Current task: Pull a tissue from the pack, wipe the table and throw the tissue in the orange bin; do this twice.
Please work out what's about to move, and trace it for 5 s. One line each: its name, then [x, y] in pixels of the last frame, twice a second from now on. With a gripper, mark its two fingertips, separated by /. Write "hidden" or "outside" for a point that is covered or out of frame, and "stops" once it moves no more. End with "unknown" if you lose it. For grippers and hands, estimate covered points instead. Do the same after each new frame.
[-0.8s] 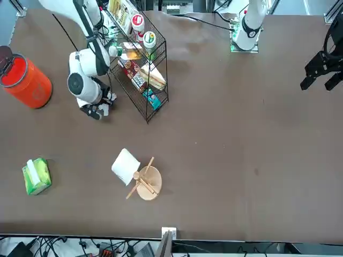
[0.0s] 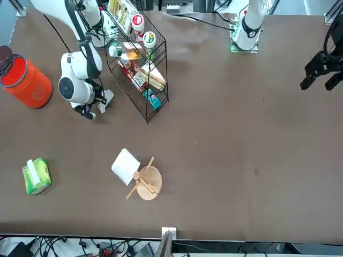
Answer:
white tissue: [106, 100] [105, 99] [105, 101] [109, 106] [110, 106] [105, 101] [95, 95] [76, 88] [48, 78] [21, 72] [8, 68]
left gripper: [104, 102]/[106, 100] [102, 101]/[103, 99] [104, 103]/[106, 101] [110, 109]/[112, 107] [113, 109]/[114, 107] [105, 104]/[107, 101] [94, 97]/[95, 94] [74, 89]/[75, 86] [44, 79]/[45, 77] [20, 70]/[20, 67] [4, 66]/[5, 64]

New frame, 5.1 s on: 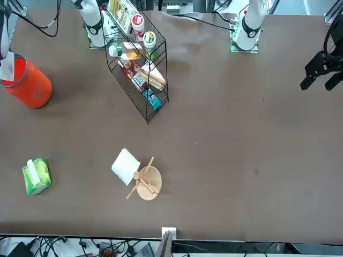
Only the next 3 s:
white tissue: [5, 66] [6, 75] [8, 83] hidden hidden hidden hidden
left gripper: [0, 65]/[1, 63] [1, 74]/[2, 71] [3, 82]/[4, 80] [2, 84]/[7, 74] [8, 81]/[11, 65] [17, 84]/[7, 72] [21, 89]/[2, 86]

